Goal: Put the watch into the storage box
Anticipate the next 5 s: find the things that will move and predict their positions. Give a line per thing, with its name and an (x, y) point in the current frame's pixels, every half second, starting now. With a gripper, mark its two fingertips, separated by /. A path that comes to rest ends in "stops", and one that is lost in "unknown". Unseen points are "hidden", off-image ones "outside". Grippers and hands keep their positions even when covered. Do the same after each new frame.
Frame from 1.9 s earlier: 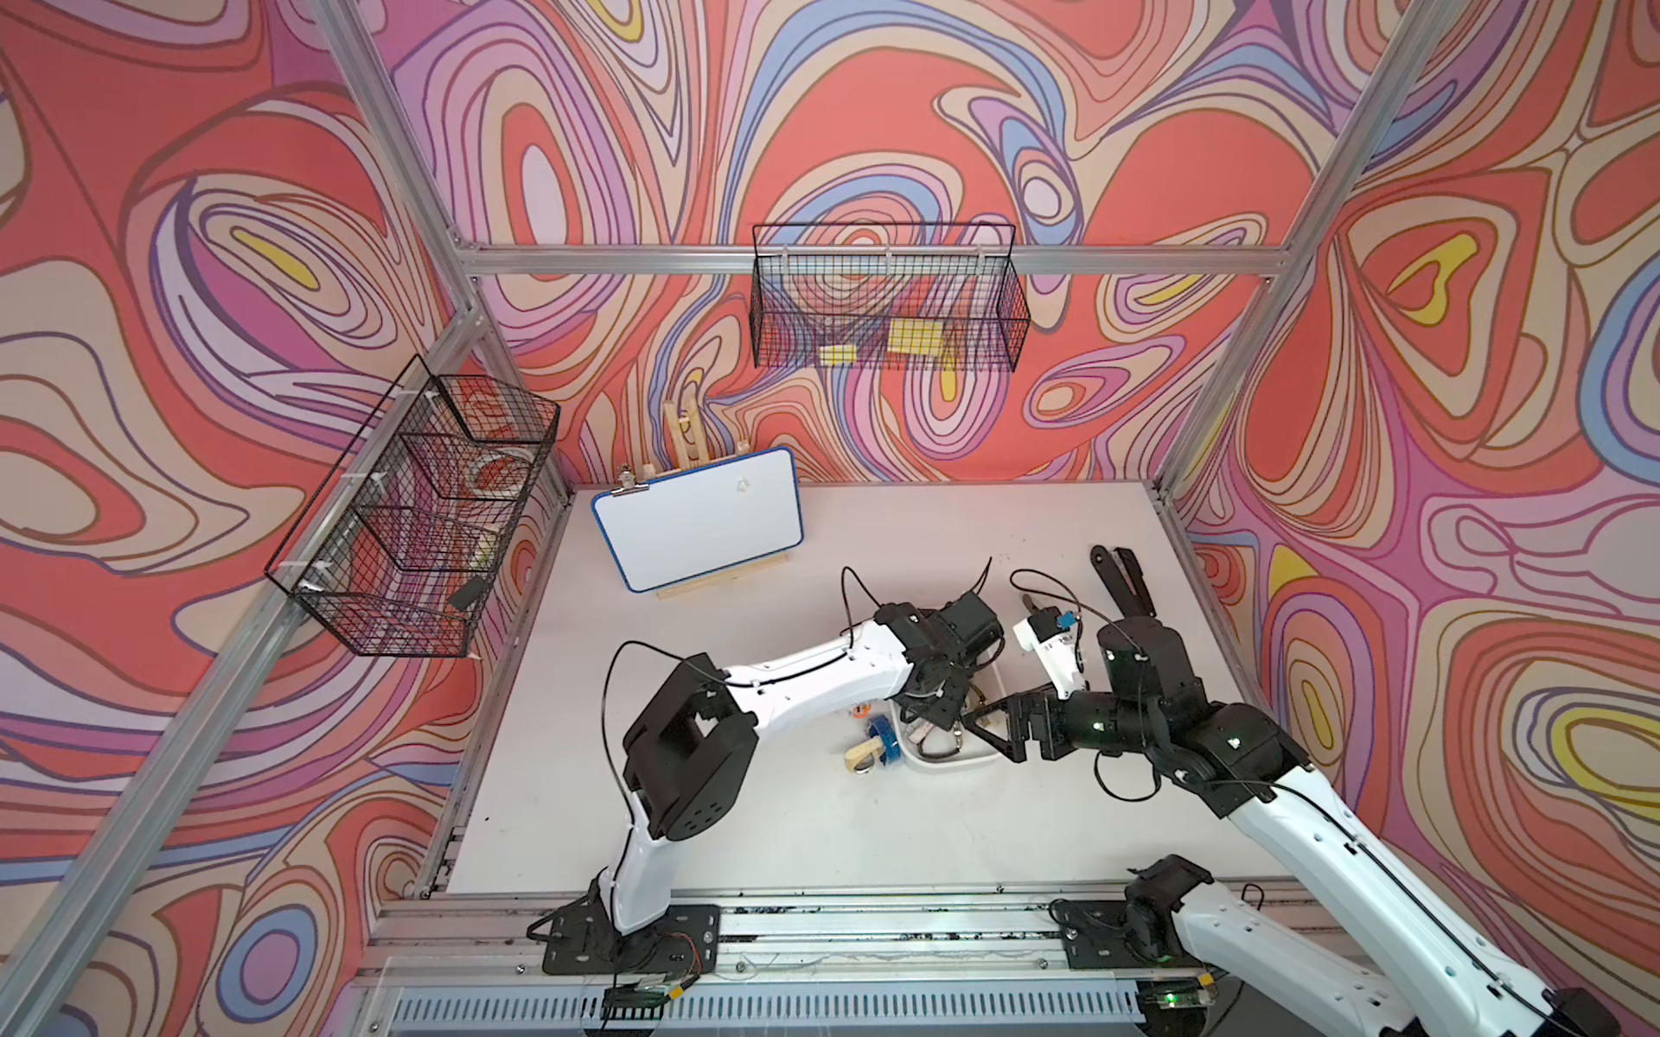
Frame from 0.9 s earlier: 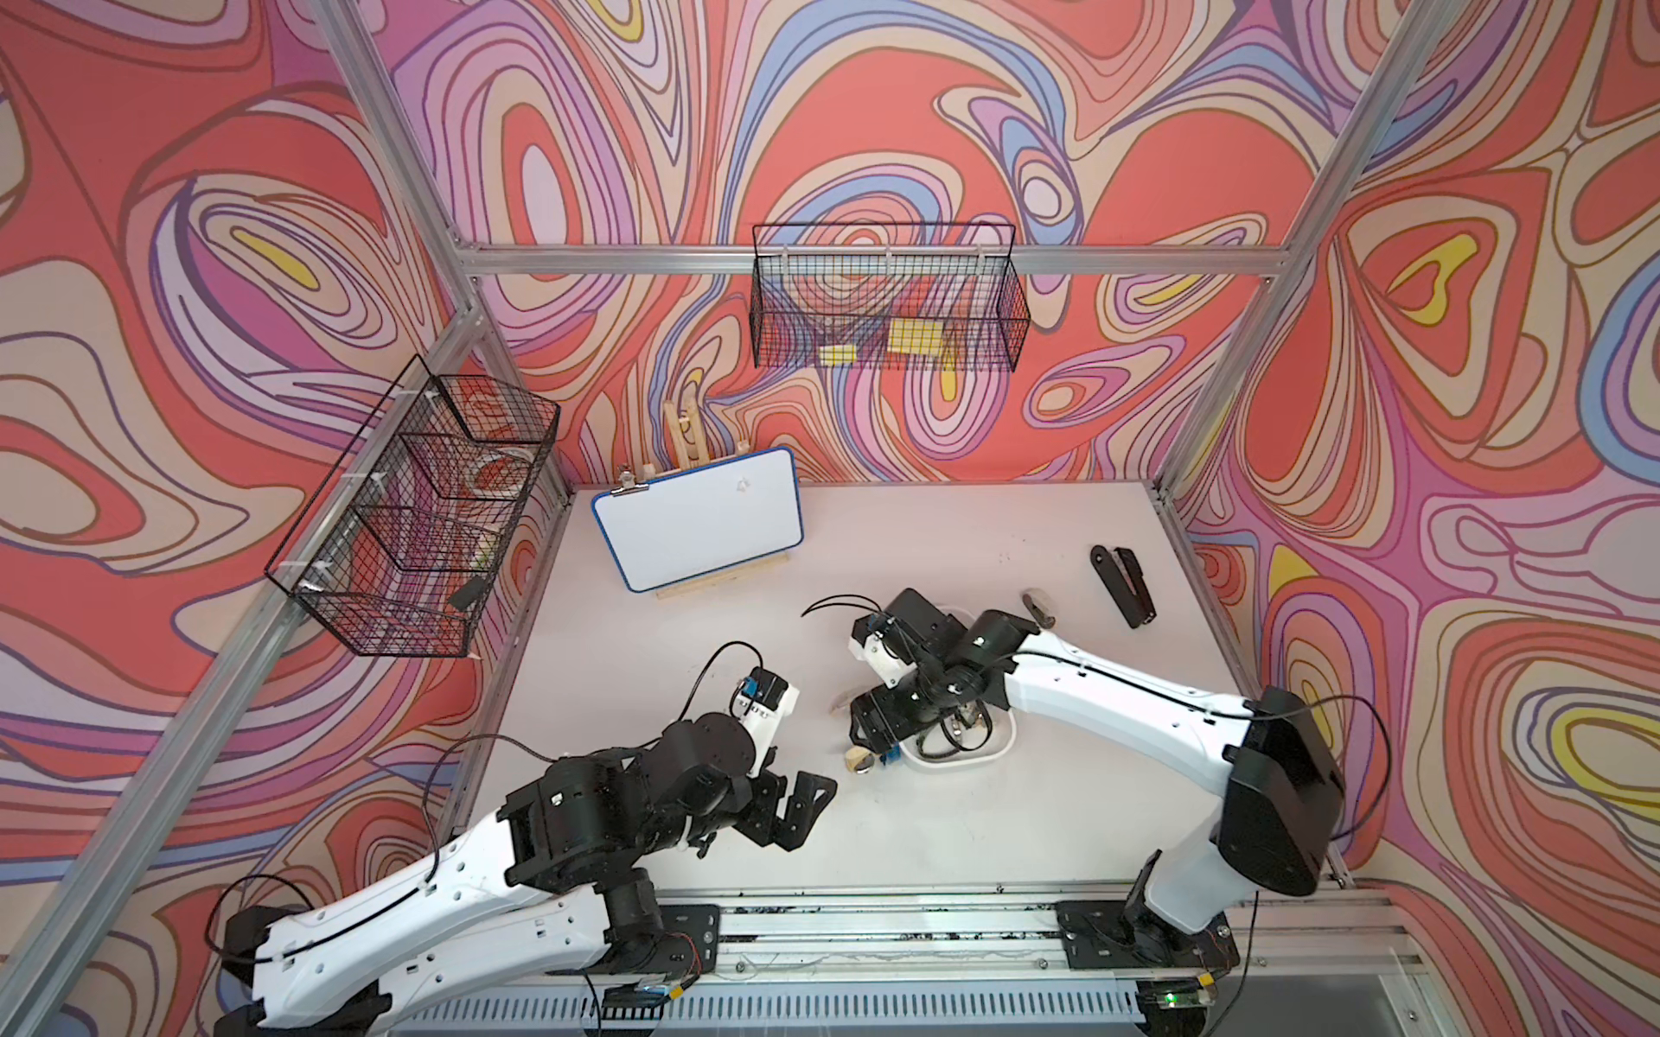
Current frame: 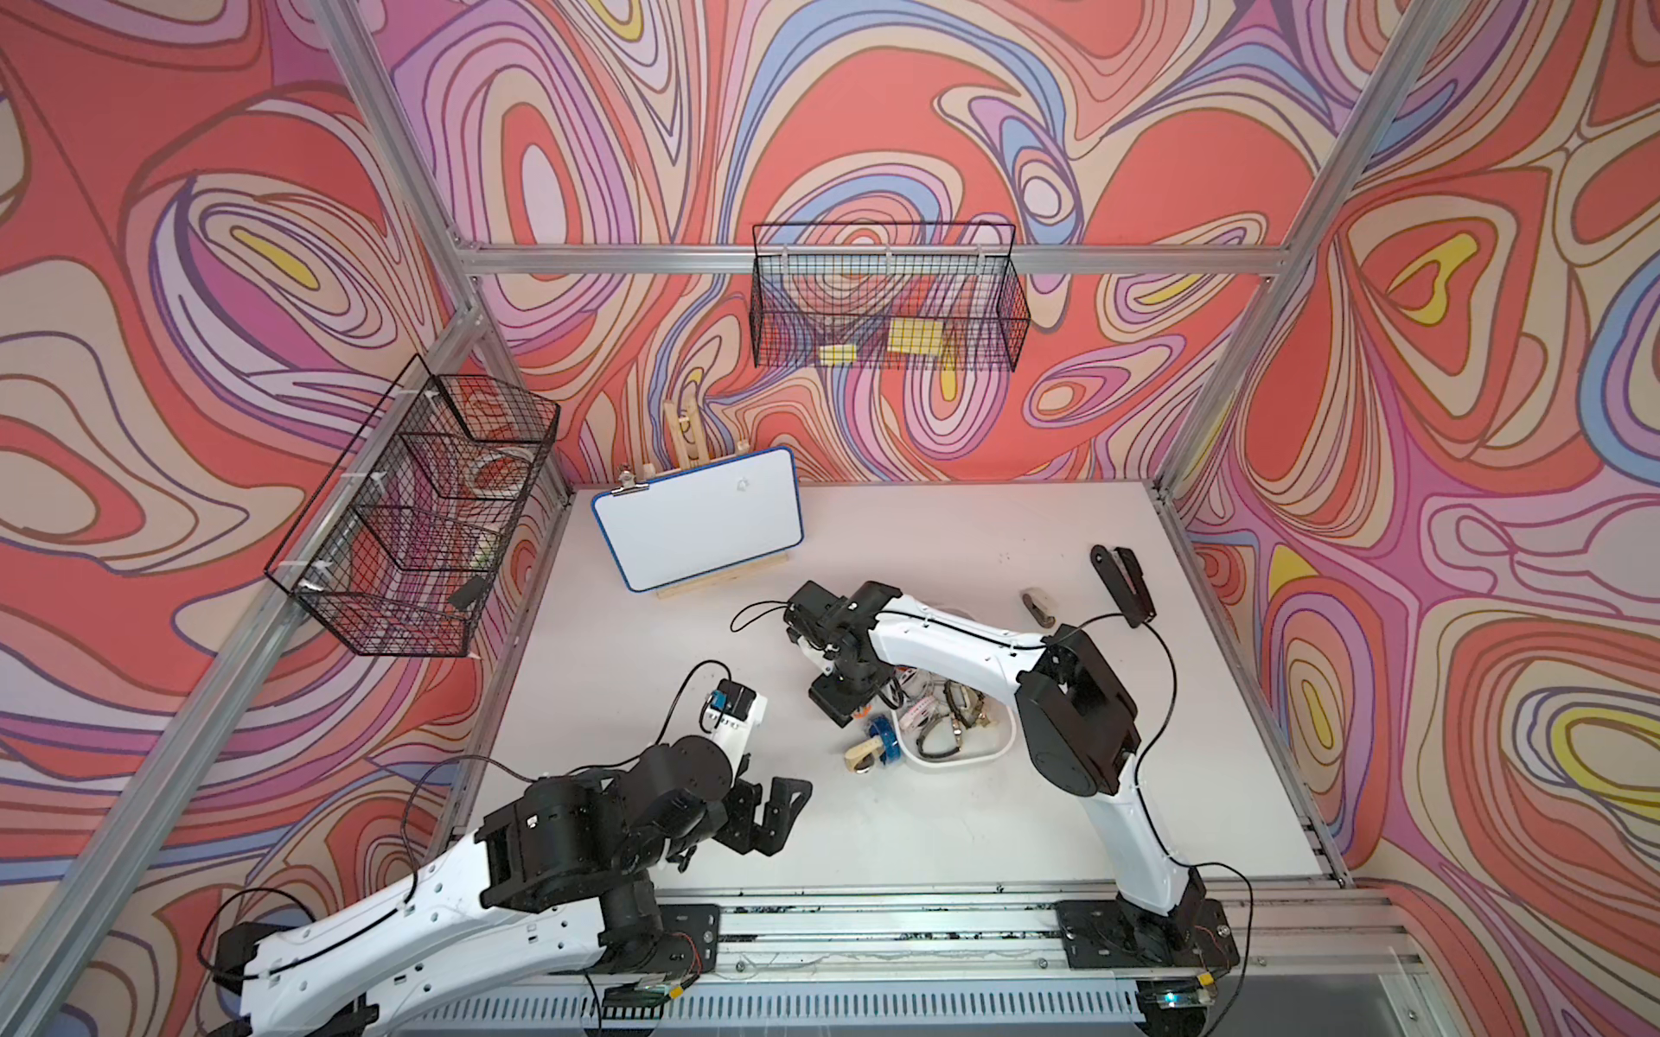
pink watch: (859, 705) (859, 705) (859, 705) (868, 677) (901, 685) (916, 701) stops
robot's right gripper: (834, 718)/(863, 689) (838, 715)/(861, 689) (845, 708)/(852, 700) (839, 687)/(845, 680) (931, 658)/(939, 654) (925, 706)/(932, 703) (918, 730)/(926, 727) (912, 726)/(931, 719) (913, 716)/(936, 707) (925, 719)/(932, 717) (930, 733)/(937, 731)

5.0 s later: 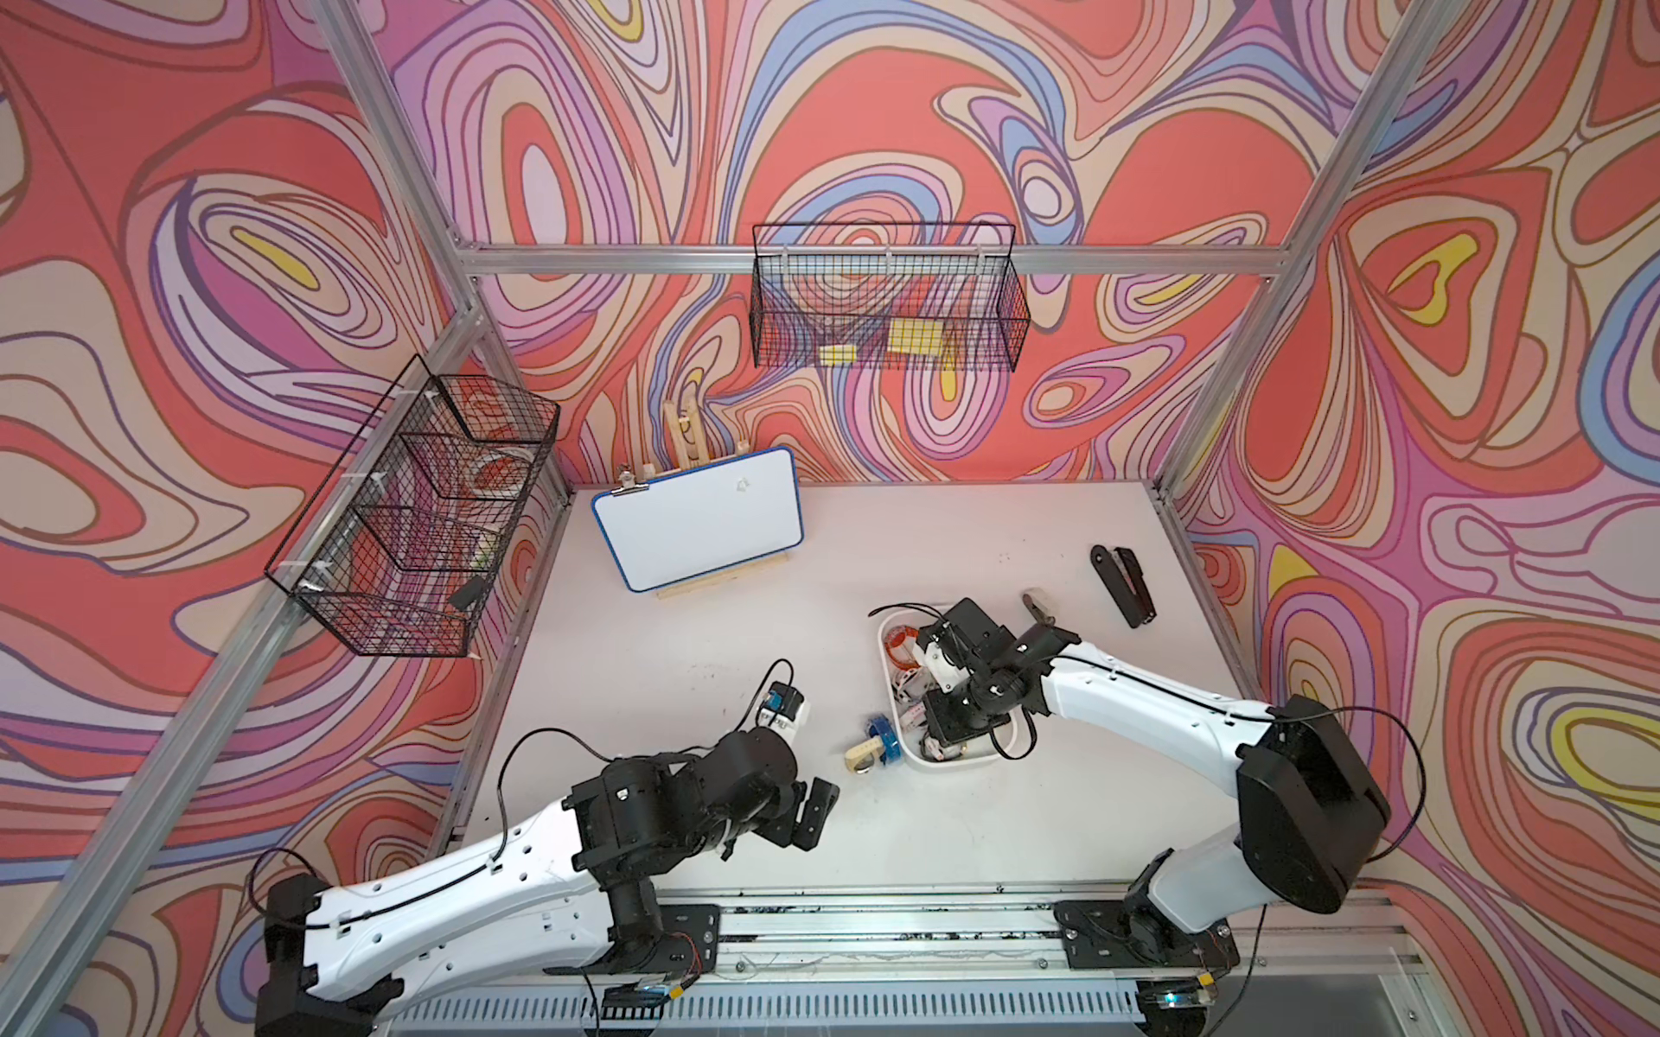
robot's left gripper: (774, 765)/(837, 794) (772, 764)/(834, 792) (769, 761)/(832, 788) (767, 765)/(830, 791) (767, 765)/(829, 791) (766, 764)/(828, 791) (768, 767)/(830, 794) (795, 778)/(860, 811) (815, 752)/(872, 789) (846, 735)/(878, 761) (850, 730)/(857, 734)
robot's right gripper: (930, 733)/(937, 731) (921, 738)/(929, 736) (920, 699)/(931, 696) (949, 747)/(958, 745) (935, 748)/(943, 747) (924, 738)/(934, 735) (929, 737)/(944, 733) (922, 733)/(973, 717) (936, 743)/(989, 728) stops

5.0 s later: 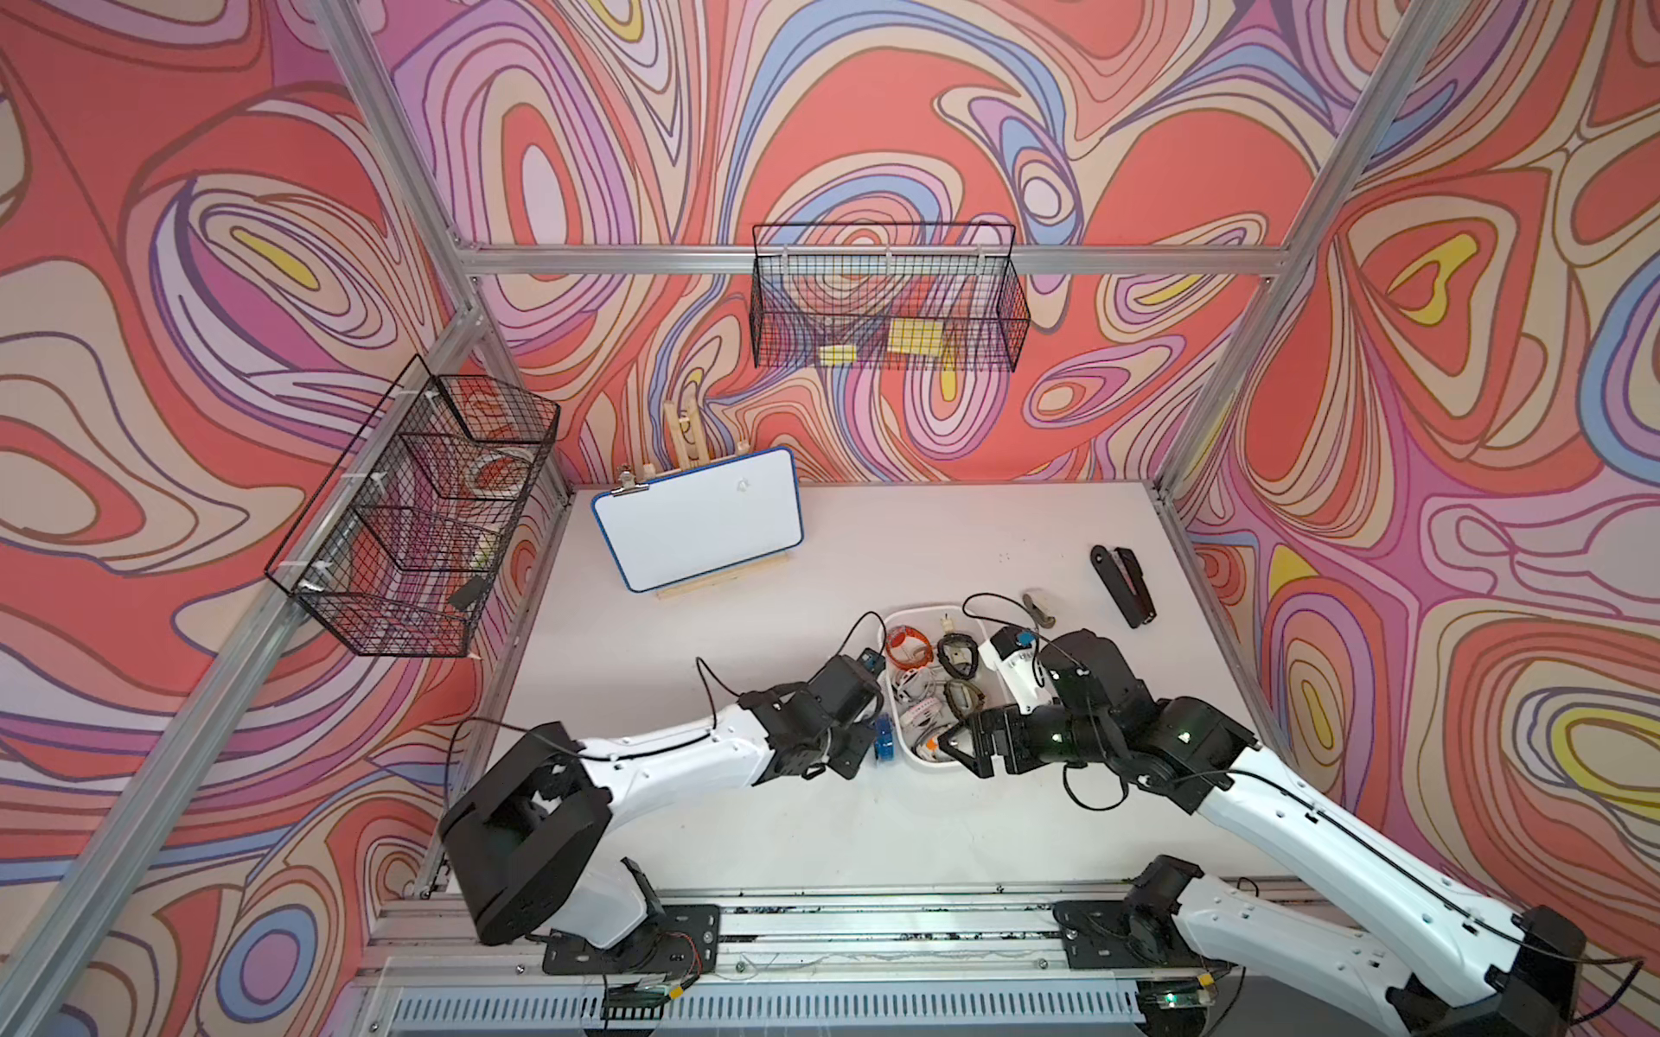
beige watch: hidden (851, 736) (874, 734) (861, 726) (850, 722) (844, 721) (843, 719) (841, 716) (842, 701) (943, 702) (974, 720)
robot's left gripper: (850, 730)/(857, 734) (850, 730)/(856, 731) (874, 734)/(880, 734) (863, 726)/(868, 726) (850, 720)/(855, 720) (847, 718)/(853, 718) (846, 719)/(852, 719) (844, 714)/(851, 714) (822, 714)/(869, 712) (765, 700)/(830, 699) (759, 714)/(826, 718)
robot's right gripper: (940, 742)/(990, 728) (912, 745)/(952, 725) (898, 734)/(929, 725) (885, 734)/(915, 735) (869, 723)/(898, 731) (854, 732)/(882, 739) (849, 734)/(866, 738) (845, 730)/(852, 733) (853, 728)/(858, 730) (934, 674)/(941, 673) (981, 712)/(988, 710)

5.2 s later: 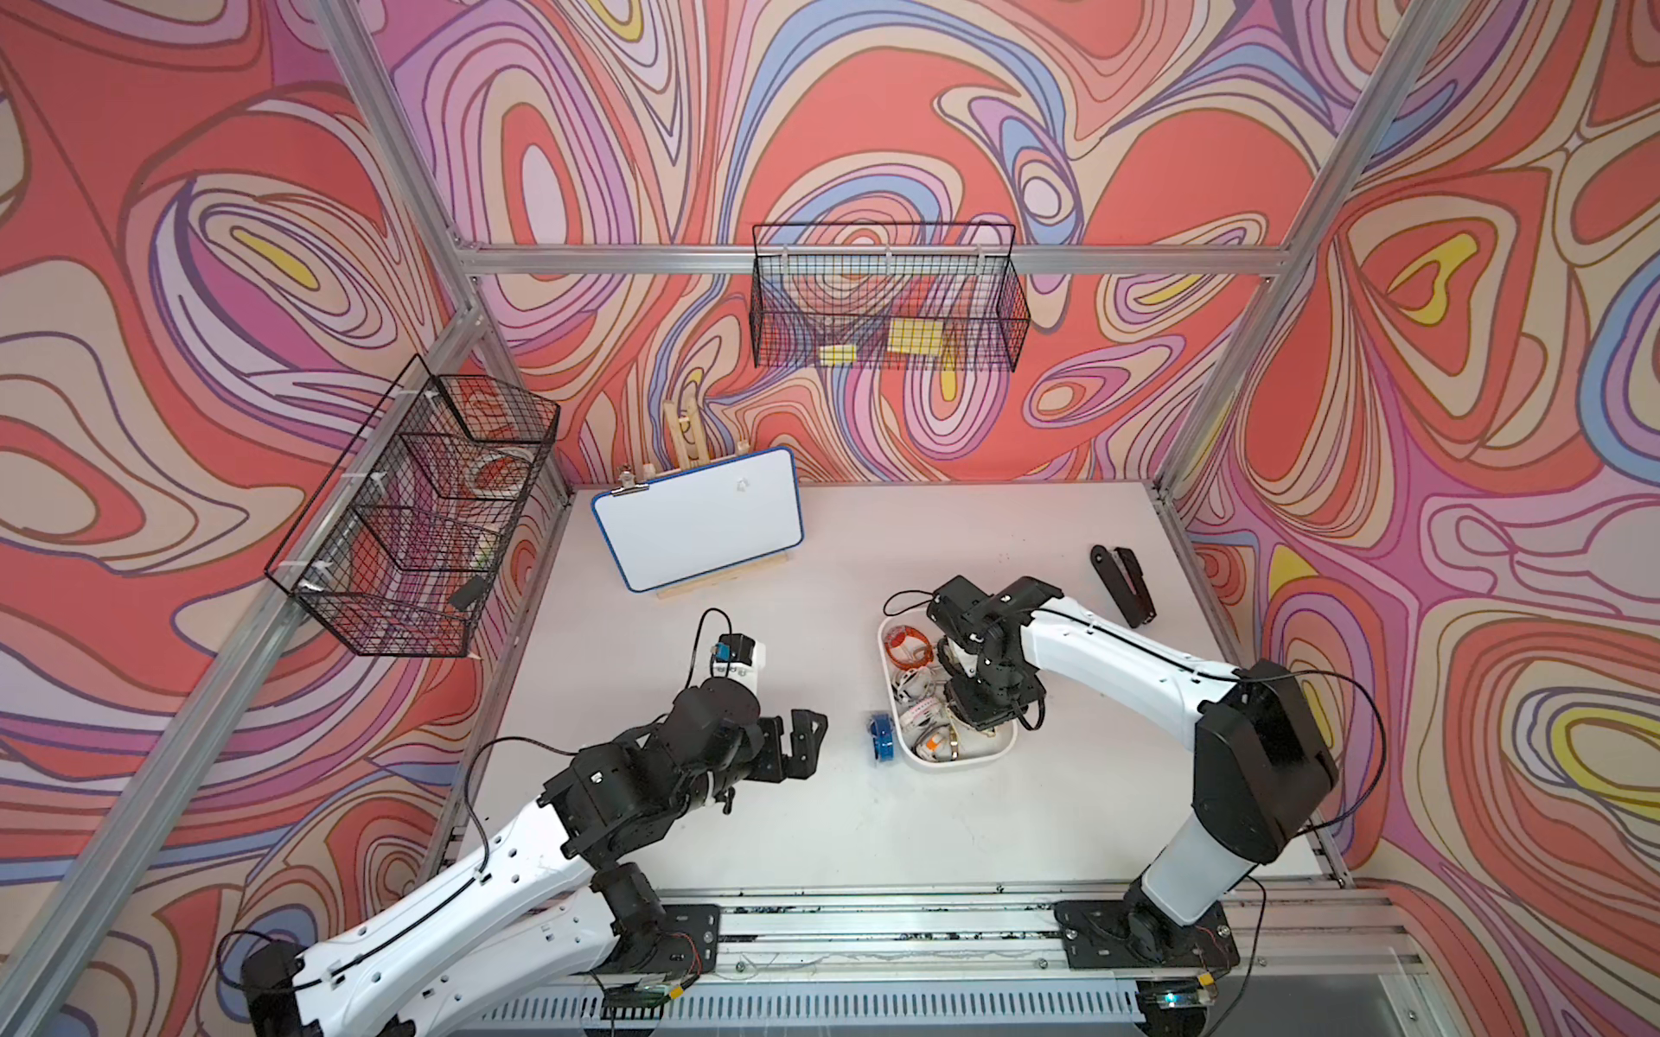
robot's left gripper: (758, 718)/(825, 722) (759, 722)/(826, 726) (774, 731)/(839, 739) (838, 764)/(884, 772) (860, 755)/(903, 762) (870, 742)/(895, 747) (856, 752)/(864, 754) (876, 738)/(882, 739) (884, 742)/(889, 742) stops
robot's right gripper: (988, 722)/(995, 719) (985, 734)/(999, 728) (969, 716)/(1002, 704) (935, 702)/(985, 690) (937, 709)/(987, 699) (942, 716)/(991, 706) (920, 720)/(965, 713) (883, 719)/(920, 712) (883, 718)/(917, 708) (877, 725)/(899, 715) (876, 728)/(884, 721)

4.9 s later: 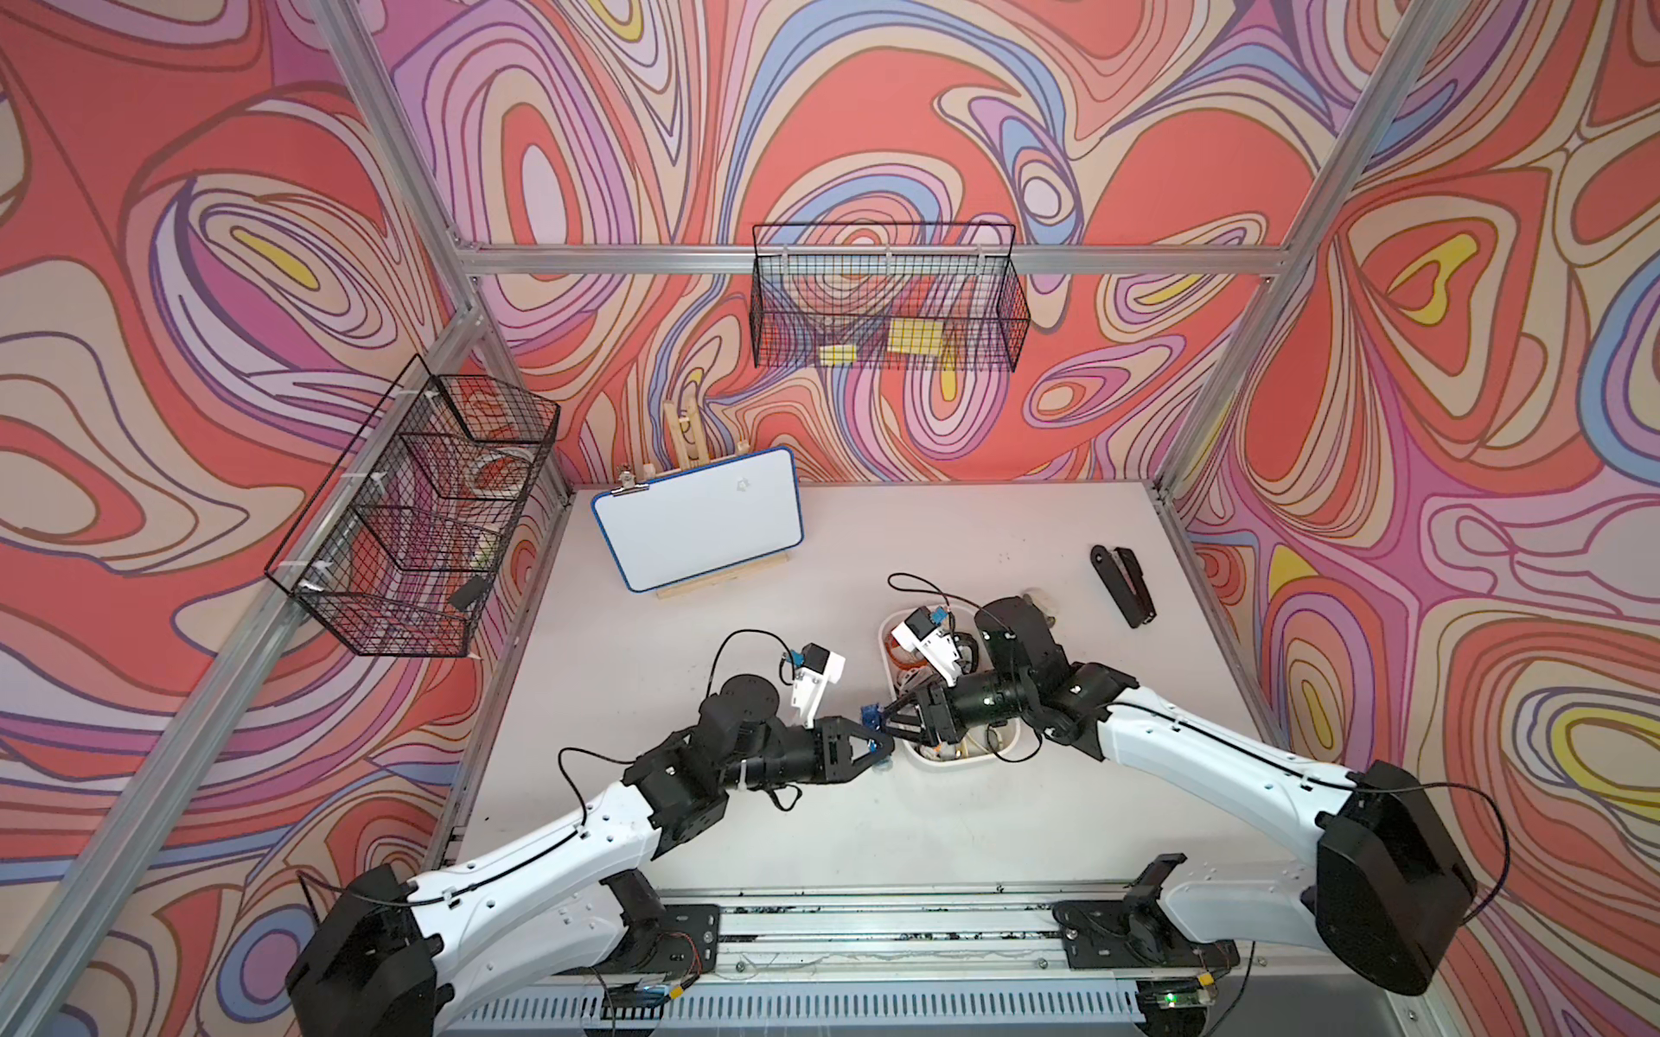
blue watch: (874, 728) (870, 728) (873, 726) (906, 713) (939, 700) (966, 690) stops
robot's left gripper: (888, 746)/(892, 746) (889, 744)/(893, 743) (868, 736)/(901, 731) (800, 717)/(858, 707) (776, 718)/(841, 714) (781, 723)/(846, 723) stops
robot's right gripper: (874, 726)/(885, 717) (879, 734)/(883, 731) (882, 728)/(887, 725) (890, 704)/(896, 702) (963, 666)/(970, 666) (994, 686)/(1002, 685) (988, 684)/(1009, 681) (959, 656)/(1015, 651) (964, 681)/(992, 678) (963, 690)/(967, 690) (953, 663)/(956, 662)

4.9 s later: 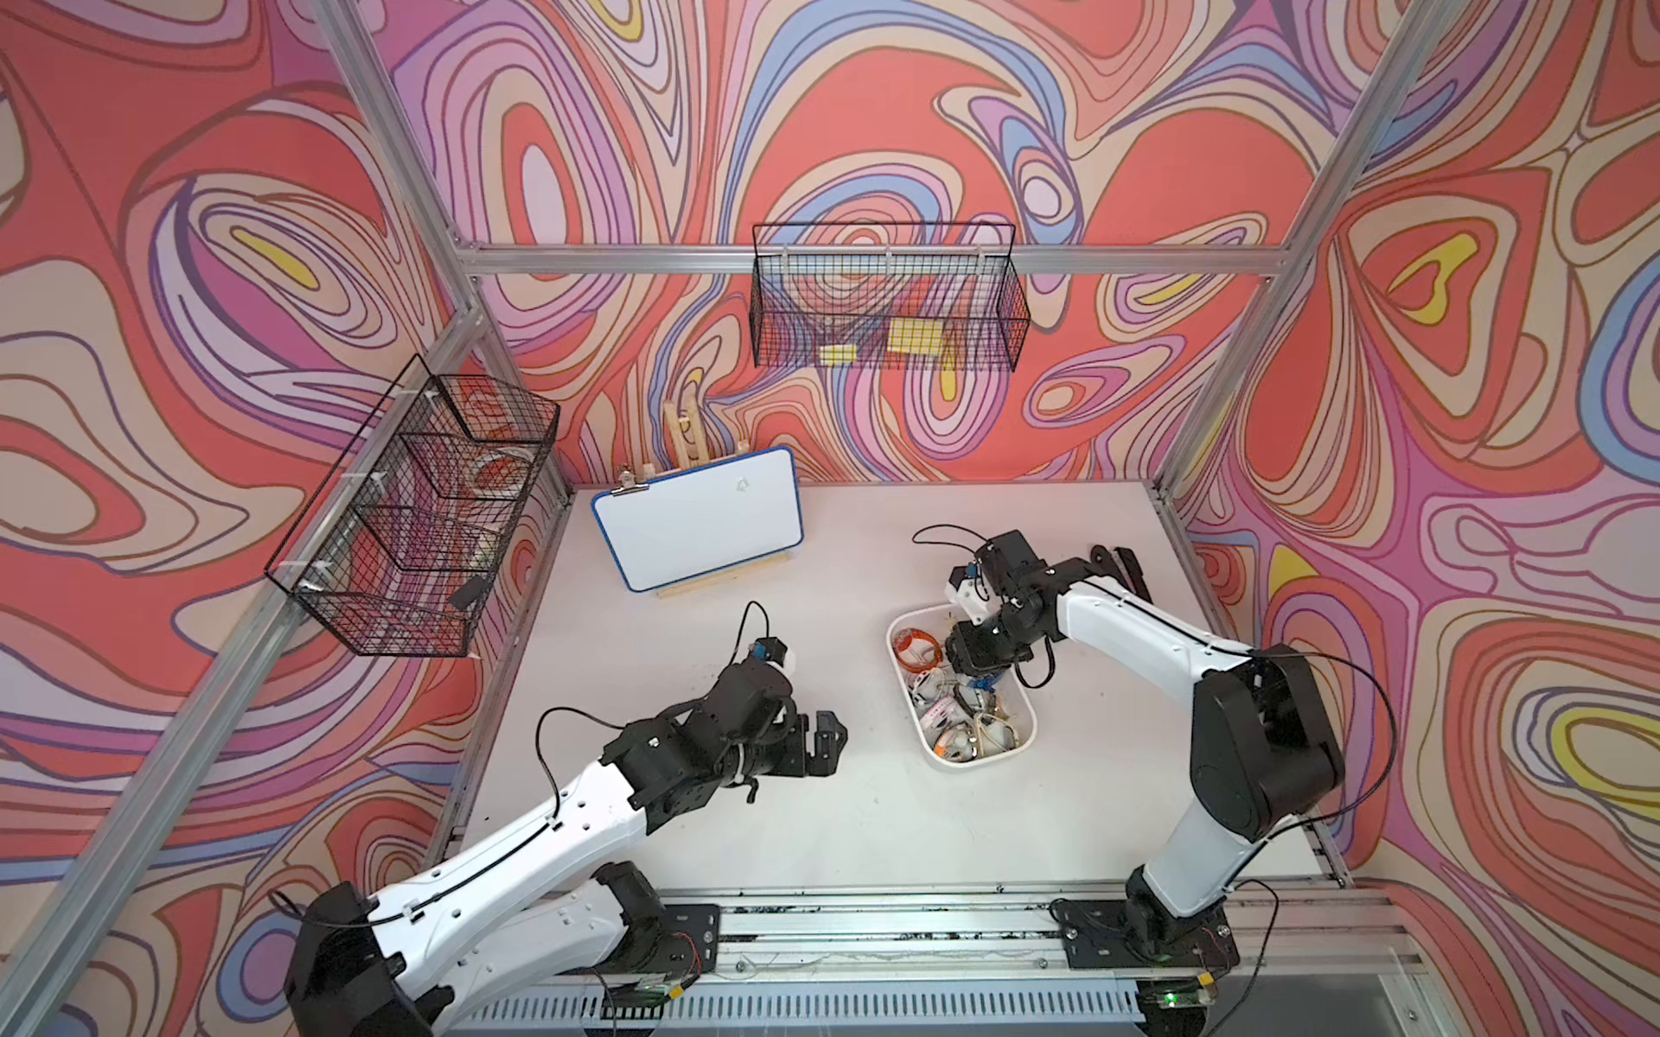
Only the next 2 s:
robot's left gripper: (780, 733)/(845, 735) (780, 735)/(845, 737) (779, 736)/(844, 737) (776, 737)/(840, 739) (749, 704)/(815, 702)
robot's right gripper: (956, 668)/(958, 668) (943, 663)/(946, 663) (959, 677)/(962, 677) (952, 673)/(978, 671) (995, 614)/(1052, 619)

